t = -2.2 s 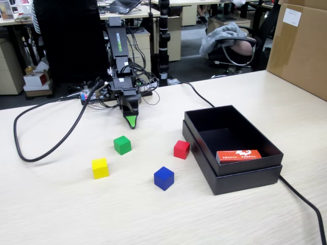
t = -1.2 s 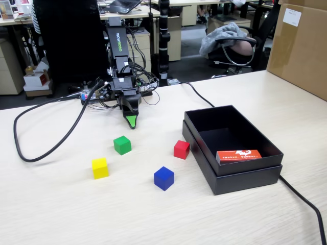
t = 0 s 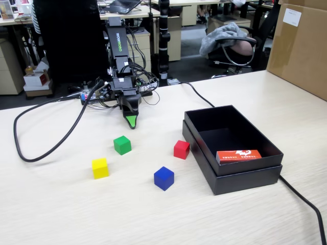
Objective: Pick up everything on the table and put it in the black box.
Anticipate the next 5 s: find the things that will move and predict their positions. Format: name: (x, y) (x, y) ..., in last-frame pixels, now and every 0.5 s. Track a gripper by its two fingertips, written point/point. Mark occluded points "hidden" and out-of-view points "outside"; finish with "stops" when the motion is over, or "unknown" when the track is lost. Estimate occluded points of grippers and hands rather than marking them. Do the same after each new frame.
black robot gripper: (133, 128)/(132, 114) (133, 128)/(132, 114) (133, 128)/(132, 114) (133, 128)/(132, 114) (133, 128)/(132, 114) (133, 128)/(132, 114) (133, 128)/(132, 114) (131, 120)/(131, 110) (130, 112)/(130, 107) (129, 105)/(130, 103) (119, 106)/(120, 107)

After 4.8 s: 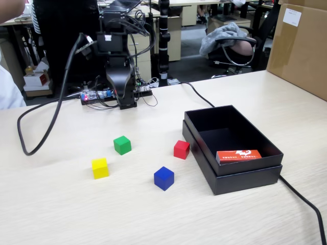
green cube: (122, 145) (122, 145) (122, 145) (122, 145) (122, 145) (155, 112) (194, 84) (222, 113) (222, 134) stops
black robot gripper: (121, 100)/(122, 98) (118, 115)/(118, 121) (122, 137)/(125, 148) (122, 142)/(127, 157) (122, 143)/(127, 154) (153, 110)/(161, 118) (190, 83)/(202, 89) (219, 110)/(232, 115) (218, 128)/(235, 131) (212, 84)/(230, 78) (151, 96)/(160, 90)

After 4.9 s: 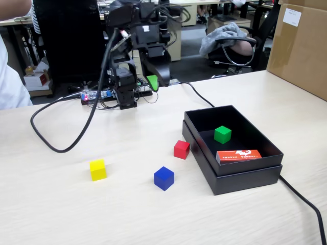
yellow cube: (98, 170) (98, 170) (98, 170) (98, 170) (98, 170) (98, 170) (97, 170) (126, 139) (162, 101) (201, 94) (211, 126)
black robot gripper: (155, 91)/(166, 86) (134, 117)/(134, 109) (131, 116)/(130, 104) (117, 133)/(115, 131) (103, 150)/(101, 157) (99, 164)/(96, 177) (98, 167)/(96, 179) (125, 137)/(129, 147) (160, 100)/(170, 107) (198, 93)/(210, 99) (208, 124)/(220, 133)

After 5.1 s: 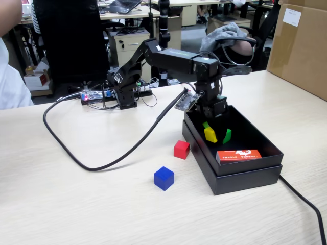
yellow cube: (212, 134) (212, 138) (212, 141) stops
red cube: (181, 150) (181, 150) (181, 150) (181, 150) (181, 150) (181, 150) (181, 150) (181, 150) (180, 149) (191, 124) (201, 99)
black robot gripper: (208, 131)/(221, 141) (207, 126)/(222, 130) (200, 119)/(217, 118) (174, 108)/(183, 105) (160, 106)/(166, 102) (154, 110)/(160, 106) (167, 133)/(183, 139) (173, 143)/(191, 153) (175, 148)/(185, 160) (183, 127)/(194, 134) (191, 107)/(202, 108)

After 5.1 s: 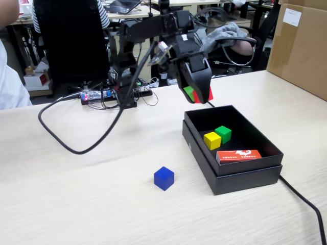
red cube: (203, 94) (208, 105) (213, 116) (218, 127) stops
blue cube: (164, 178) (164, 178) (164, 178) (164, 178) (164, 178) (164, 178) (164, 178) (164, 178) (164, 178) (164, 178) (166, 144)
black robot gripper: (193, 103)/(204, 103) (199, 109)/(212, 110) (204, 116)/(220, 117) (210, 123)/(228, 124) (186, 114)/(199, 113) (163, 105)/(169, 101) (145, 104)/(148, 98) (151, 137)/(161, 133) (155, 165)/(167, 173) (158, 175)/(169, 185) (160, 145)/(168, 153)

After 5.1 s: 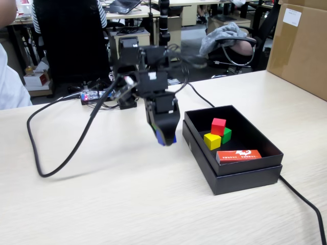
blue cube: (166, 136) (197, 95) (199, 110) (203, 125) (203, 129) (200, 130) (198, 131) stops
black robot gripper: (160, 137)/(168, 145) (191, 96)/(203, 103) (194, 109)/(205, 117) (199, 122)/(209, 131) (189, 117)/(198, 122) (174, 106)/(183, 108) (159, 96)/(168, 94) (137, 94)/(139, 88) (135, 106)/(136, 99) (135, 121)/(136, 112) (133, 129)/(132, 114)

